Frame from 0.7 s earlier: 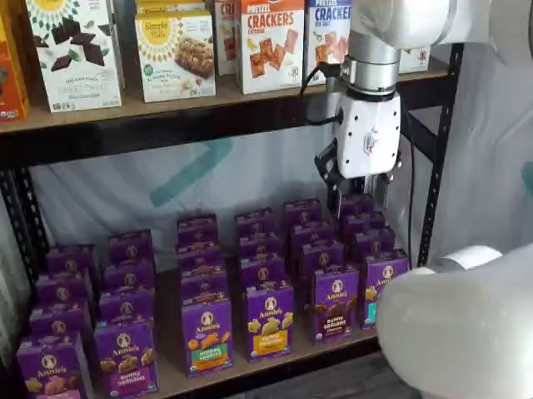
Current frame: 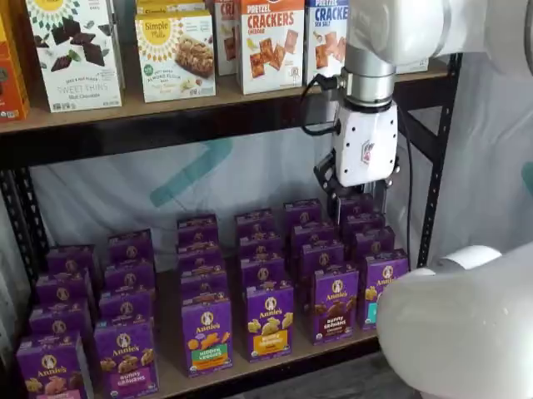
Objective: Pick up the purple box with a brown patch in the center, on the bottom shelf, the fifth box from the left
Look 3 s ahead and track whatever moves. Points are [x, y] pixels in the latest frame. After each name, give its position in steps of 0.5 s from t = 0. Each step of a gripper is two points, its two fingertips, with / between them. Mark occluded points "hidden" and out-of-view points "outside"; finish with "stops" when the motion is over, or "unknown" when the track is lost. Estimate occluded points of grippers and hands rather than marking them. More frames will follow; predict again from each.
robot gripper: [334, 223]/[379, 215] [331, 241]/[374, 234] [328, 259]/[369, 252] [325, 273]/[365, 266] [323, 281]/[363, 275] [321, 290]/[361, 283] [322, 291]/[359, 284]

